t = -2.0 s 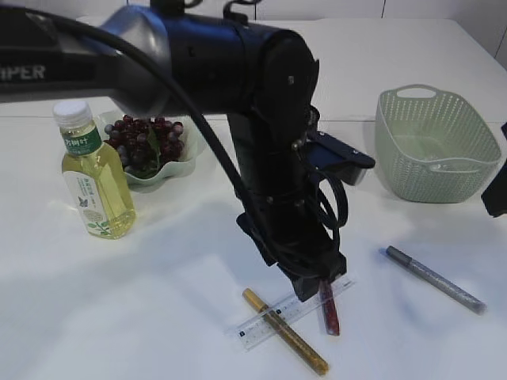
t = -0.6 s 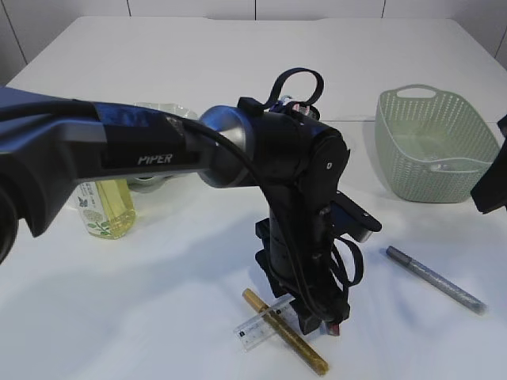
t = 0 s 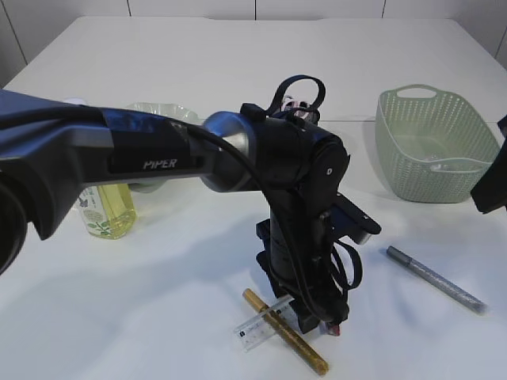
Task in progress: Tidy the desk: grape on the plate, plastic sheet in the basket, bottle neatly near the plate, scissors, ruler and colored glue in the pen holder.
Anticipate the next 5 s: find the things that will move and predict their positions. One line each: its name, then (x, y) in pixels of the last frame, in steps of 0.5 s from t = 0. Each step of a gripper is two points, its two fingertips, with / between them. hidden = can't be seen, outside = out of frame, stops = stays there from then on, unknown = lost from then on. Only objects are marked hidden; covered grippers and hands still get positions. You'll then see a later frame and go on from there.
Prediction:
clear plastic ruler: (295, 311) (291, 307) (310, 274) (296, 255) (273, 253) (248, 199) (271, 103) (294, 51) (301, 59) (297, 77) (293, 98)
robot's left gripper: (285, 293)/(308, 321) (288, 296)/(302, 314) (304, 262)/(319, 279) (293, 249)/(309, 263) (270, 246)/(287, 260) (244, 196)/(263, 205) (273, 68)/(293, 72) (291, 50)/(310, 53) (298, 52)/(316, 55) (294, 61)/(312, 64) (290, 60)/(308, 63)

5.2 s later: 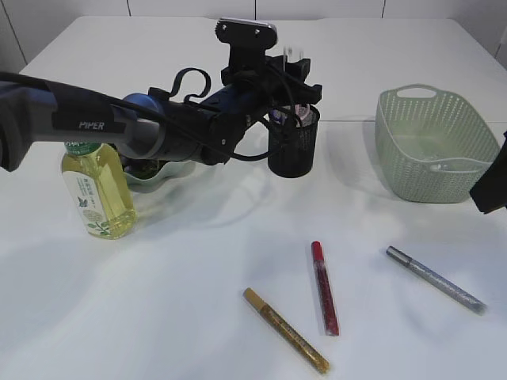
clear plastic ruler: (292, 105) (289, 120) stops
robot's left gripper: (290, 60)/(308, 63) (290, 63)/(308, 66) (258, 21)/(278, 23) (167, 66)/(192, 70) (147, 96)/(172, 101) stops
robot's right gripper: (479, 202)/(502, 200) (479, 202)/(502, 200) (478, 199)/(501, 197) (499, 225)/outside (463, 255)/(478, 244) (414, 253)/(424, 240) (416, 261)/(429, 248) (418, 270)/(430, 256) (428, 282)/(440, 268) (426, 288)/(438, 274) (424, 288)/(436, 274)

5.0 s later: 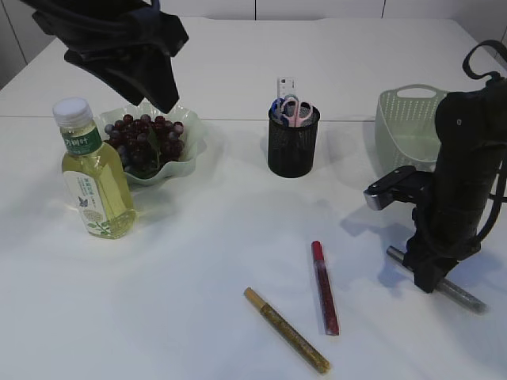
silver glitter glue pen: (436, 279) (435, 280) (409, 256) (379, 203) (353, 122) (324, 55) (302, 55) (300, 87) (300, 122) (300, 133) (300, 133)
robot's right gripper: (424, 288)/(436, 274) (427, 284)/(432, 278) (398, 250)/(406, 249) (379, 241)/(387, 240) (344, 125)/(351, 124) (323, 50)/(330, 48) (294, 52)/(300, 50) (289, 73)/(295, 71) (284, 84)/(302, 80) (304, 96)/(327, 95) (329, 185)/(356, 184)

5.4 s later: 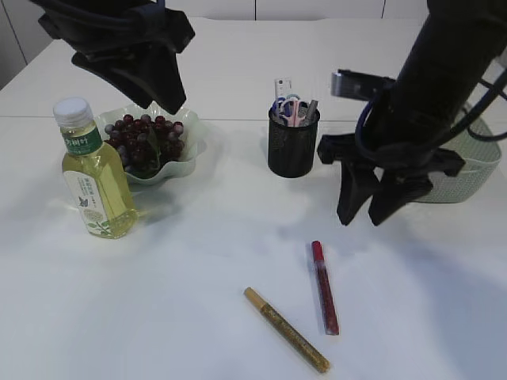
robot's right gripper: (340, 218)/(368, 219) (324, 255)/(353, 257) (299, 279)/(327, 279) (313, 272)/(340, 270) (310, 283)/(337, 281) (309, 285)/(336, 283) (309, 284)/(336, 282) (314, 284)/(331, 283) (315, 284)/(331, 283) (318, 284)/(327, 283) (320, 283)/(328, 282)

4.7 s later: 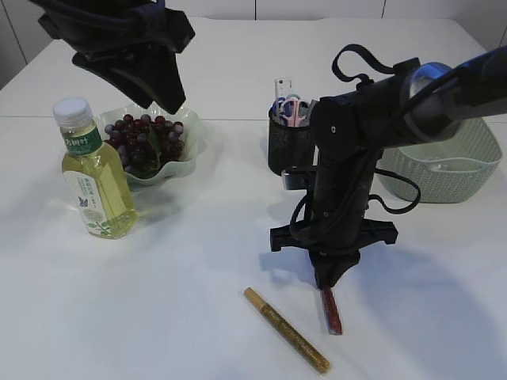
red glitter glue pen: (326, 288) (332, 290) (336, 273) (327, 218) (305, 138) (303, 51) (299, 15) (302, 33) (303, 43) (303, 53) (298, 57)
robot's right gripper: (319, 284)/(326, 283) (323, 283)/(330, 282) (332, 284)/(339, 281) (325, 243)/(331, 240) (303, 135)/(309, 132) (286, 49)/(292, 46) (294, 14)/(301, 12) (298, 38)/(304, 35) (299, 48)/(305, 46) (299, 54)/(306, 52) (292, 58)/(300, 56)

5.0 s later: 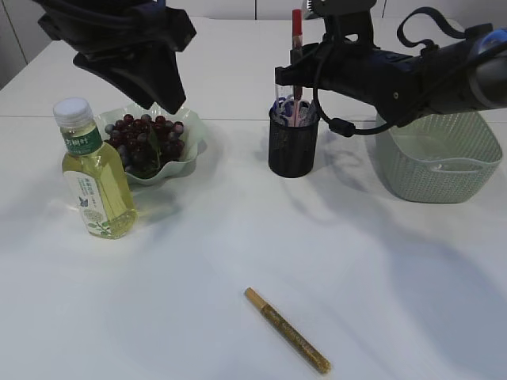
red glitter glue pen: (297, 57) (296, 132) (296, 132) (296, 132) (296, 132) hidden hidden hidden hidden (296, 132) (296, 132)
robot's left gripper: (156, 100)/(176, 103) (155, 100)/(176, 103) (155, 100)/(175, 103) (155, 100)/(175, 103) (152, 74)/(173, 75) (81, 3)/outside outside outside stops
robot's right gripper: (292, 58)/(301, 56) (290, 70)/(306, 66) (313, 112)/(332, 110) (336, 165)/(358, 163) (329, 265)/(349, 256) (264, 301)/(282, 284) (264, 334)/(286, 310) (263, 326)/(283, 301) (273, 332)/(293, 307) (278, 347)/(298, 323) (279, 353)/(299, 328)

